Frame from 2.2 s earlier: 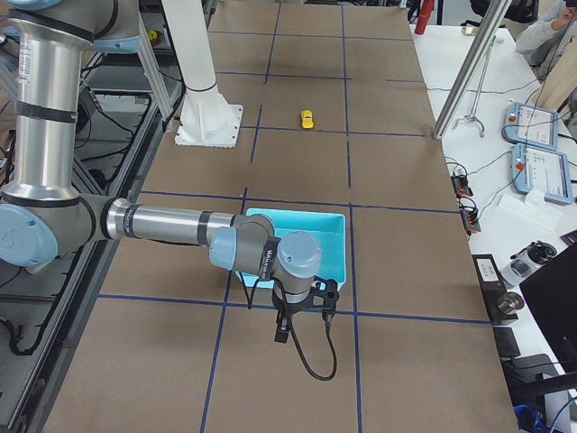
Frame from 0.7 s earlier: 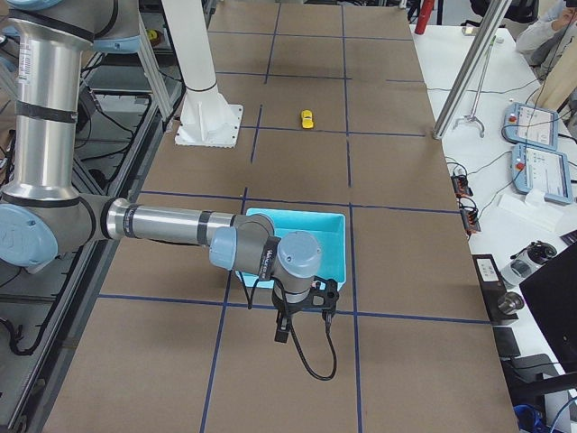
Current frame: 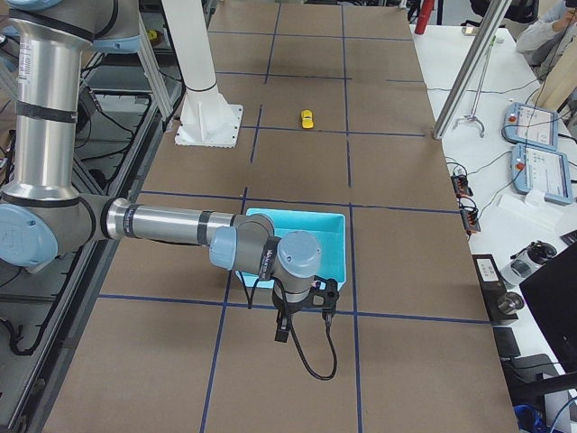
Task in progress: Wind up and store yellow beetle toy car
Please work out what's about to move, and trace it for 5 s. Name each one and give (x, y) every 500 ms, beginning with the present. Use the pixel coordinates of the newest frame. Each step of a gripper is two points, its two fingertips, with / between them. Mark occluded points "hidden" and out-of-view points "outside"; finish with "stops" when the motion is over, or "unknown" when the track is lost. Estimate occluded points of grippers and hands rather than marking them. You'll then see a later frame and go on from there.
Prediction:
robot's left gripper: outside outside outside/(322, 6) (332, 27)/(315, 32) (325, 55)/(305, 55) (323, 76)/(304, 75) (325, 97)/(305, 96) (317, 108)/(298, 108) (315, 112)/(296, 111) (318, 113)/(299, 114) (320, 117)/(300, 117)
robot's right gripper: (287, 302)/(281, 335) (287, 301)/(282, 335) (284, 304)/(278, 337) (282, 305)/(276, 338) (281, 307)/(275, 340) (281, 308)/(275, 341) (281, 308)/(275, 341) (283, 308)/(276, 341) (281, 313)/(275, 347) stops

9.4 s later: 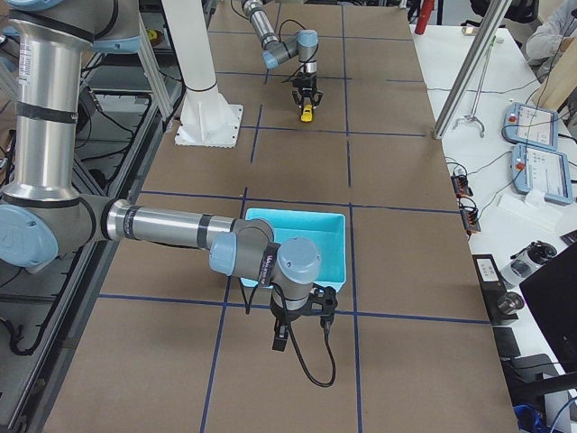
yellow beetle toy car: (307, 113) (307, 106) (308, 100) (308, 97) (305, 111) (297, 158) (294, 179) (290, 199) (288, 210) stops
robot's left gripper: (312, 113)/(304, 113) (312, 108)/(303, 108) (313, 101)/(305, 101) (313, 91)/(305, 91) (318, 80)/(301, 80) (322, 73)/(304, 73) (328, 62)/(311, 64) (329, 46)/(314, 50) (335, 21)/(325, 31) outside/(332, 4) outside
robot's right gripper: (284, 311)/(278, 344) (284, 310)/(279, 344) (284, 310)/(279, 343) (285, 309)/(279, 342) (285, 309)/(280, 342) (285, 309)/(280, 342) (285, 309)/(280, 342) (288, 307)/(284, 341) (296, 297)/(292, 331) (304, 268)/(301, 301) (311, 226)/(314, 258)

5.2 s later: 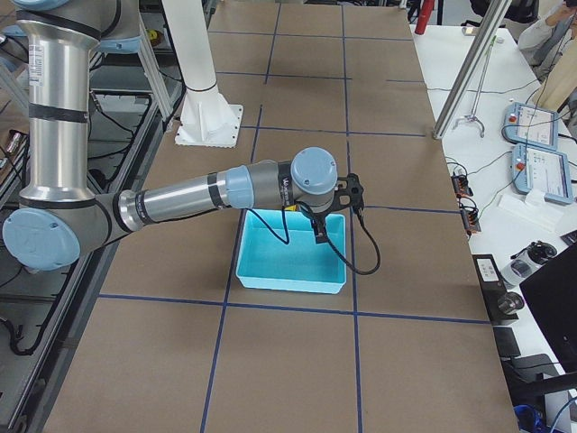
robot's right gripper: (313, 207)/(318, 239) (316, 168)/(328, 195) (316, 156)/(332, 178) (314, 163)/(334, 179) (297, 180)/(318, 190) (275, 192)/(297, 200) (267, 204)/(290, 207) (266, 206)/(289, 207) (271, 209)/(294, 209) (274, 209)/(297, 209) (278, 211)/(300, 211)

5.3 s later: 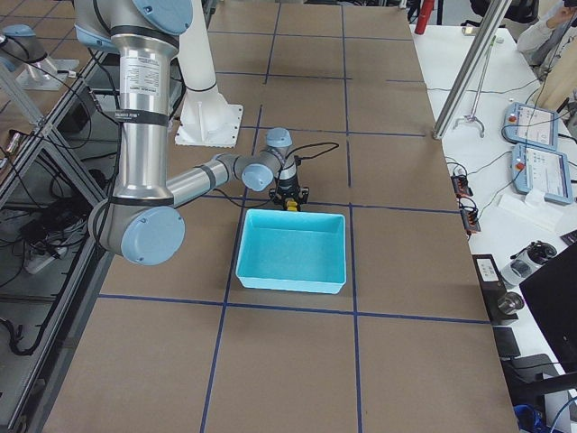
yellow beetle toy car: (291, 210) (293, 205) (295, 199) (294, 210) (292, 238) (290, 259) (290, 259) (290, 260) hidden hidden hidden
robot's right gripper: (284, 212)/(301, 211) (289, 208)/(301, 208) (292, 185)/(305, 185) (287, 213)/(300, 213) (285, 244)/(298, 243) (284, 256)/(297, 256) (280, 254)/(299, 254) (275, 248)/(301, 250) (278, 254)/(304, 267) (276, 277)/(296, 303) (279, 285)/(280, 319)

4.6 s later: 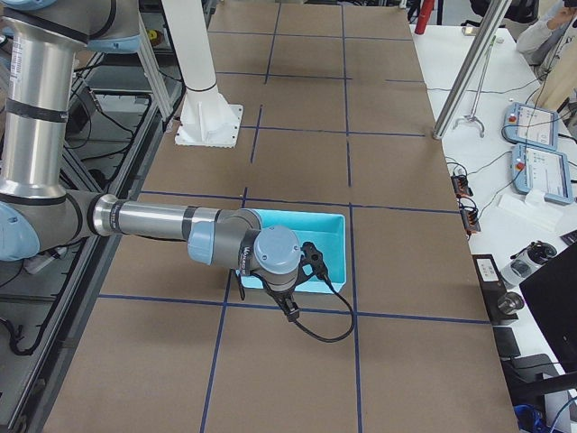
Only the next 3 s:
robot's right gripper: (274, 280)/(290, 310) (281, 287)/(279, 321) (284, 302)/(281, 337) (281, 306)/(277, 341) (294, 275)/(294, 308) (303, 267)/(301, 298) (302, 269)/(300, 300)

